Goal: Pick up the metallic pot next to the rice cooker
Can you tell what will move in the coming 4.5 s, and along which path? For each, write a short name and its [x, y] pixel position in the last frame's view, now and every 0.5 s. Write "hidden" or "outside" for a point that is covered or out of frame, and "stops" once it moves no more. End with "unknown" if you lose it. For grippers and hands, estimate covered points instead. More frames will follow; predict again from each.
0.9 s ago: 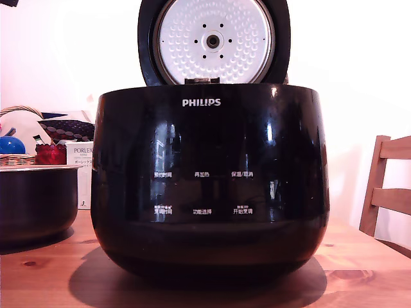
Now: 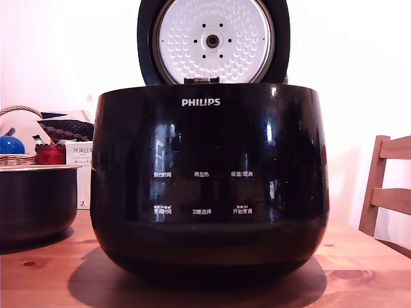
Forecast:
dark metallic pot: [28, 205] [28, 205] [28, 205] [27, 205] [26, 205] [20, 205] [14, 202] [20, 166] [28, 122] [33, 96]

